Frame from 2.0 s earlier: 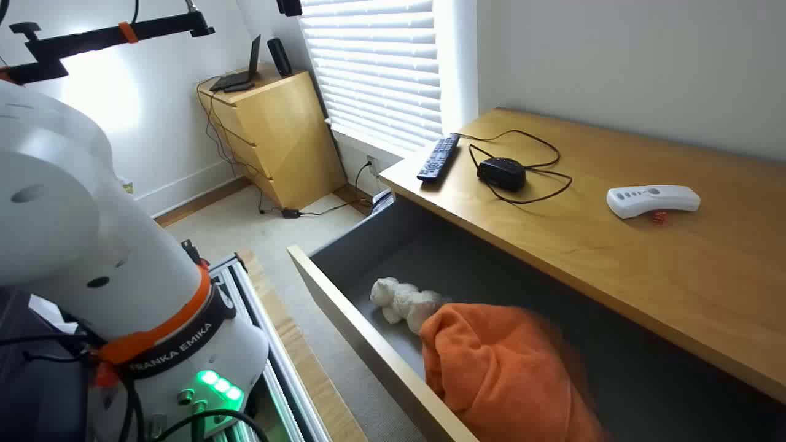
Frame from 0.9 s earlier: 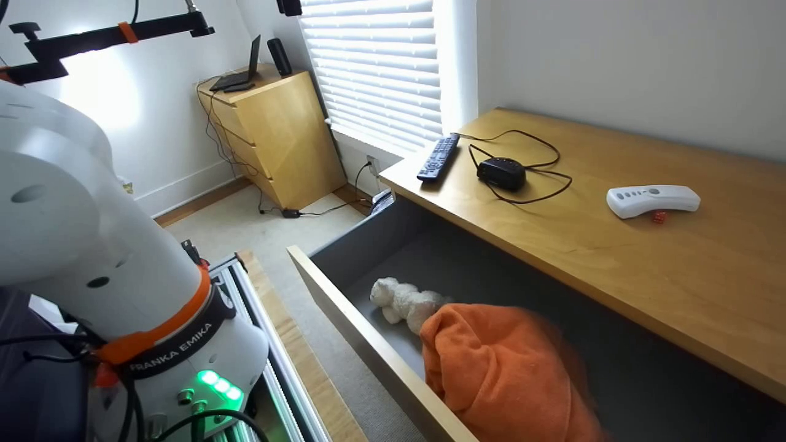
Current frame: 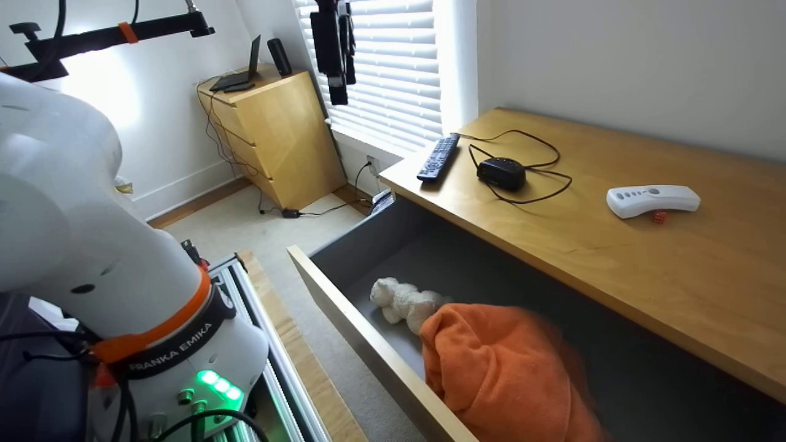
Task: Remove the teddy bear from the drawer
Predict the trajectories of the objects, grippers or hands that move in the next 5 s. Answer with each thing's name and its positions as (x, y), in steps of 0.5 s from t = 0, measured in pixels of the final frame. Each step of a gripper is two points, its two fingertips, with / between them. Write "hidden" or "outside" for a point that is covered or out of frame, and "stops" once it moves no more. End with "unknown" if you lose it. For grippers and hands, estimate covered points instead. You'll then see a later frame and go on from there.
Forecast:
gripper: (344, 108)/(352, 89) (377, 172)/(396, 141) (403, 200)/(423, 168) (410, 216)/(428, 184) (412, 217)/(430, 185) (403, 258)/(422, 228) (398, 293)/(420, 261) (395, 304)/(415, 272) (397, 303)/(416, 272) (406, 301)/(425, 270) (406, 317)/(426, 287)

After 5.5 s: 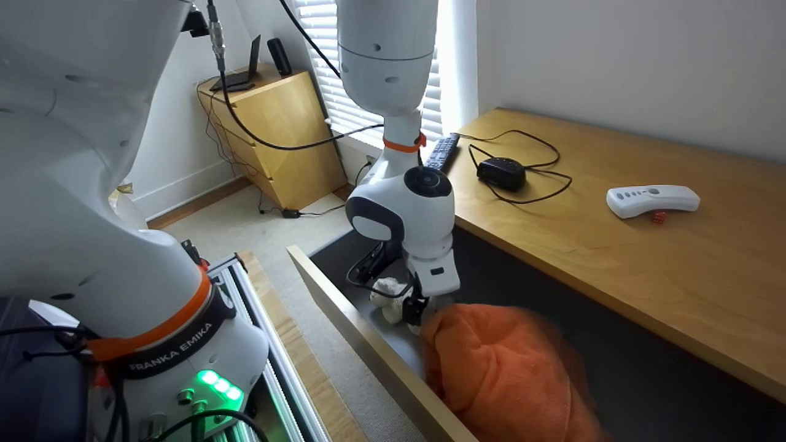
white teddy bear: (409, 303) (409, 303) (410, 303) (410, 302) (406, 295) (403, 284) (404, 256) (430, 210) (464, 186) (484, 175) (515, 162)
gripper: (417, 321)/(434, 291) (415, 327)/(432, 297) (420, 324)/(430, 304) (425, 317)/(429, 309) (421, 303)/(421, 303) (417, 293)/(417, 293) (411, 270)/(411, 270) (438, 225)/(438, 225) (492, 190)/(492, 190) (488, 192)/(488, 192) (524, 168)/(524, 168)

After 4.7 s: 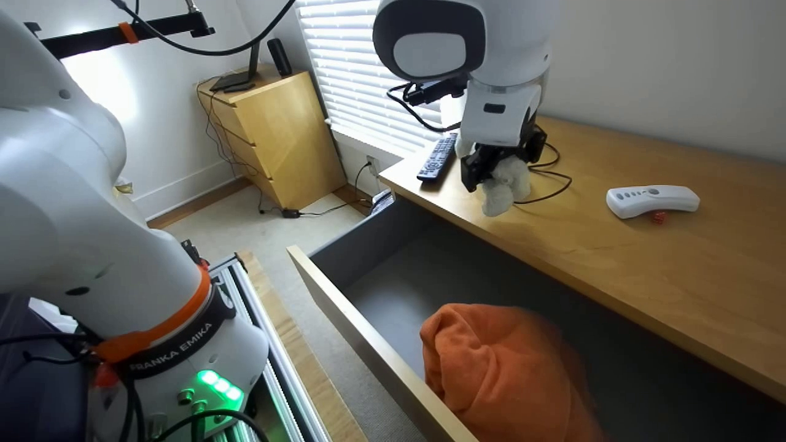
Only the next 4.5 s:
white teddy bear: (494, 171) (533, 155) (570, 144) (589, 141) (603, 150) stops
gripper: (501, 185)/(501, 185) (537, 166)/(537, 166) (576, 150)/(576, 150) (586, 143)/(596, 141) (584, 136)/(624, 129) (589, 134)/(646, 121) (574, 113)/(638, 98) (541, 106)/(613, 84) (482, 107)/(554, 72) (465, 97)/(534, 56)

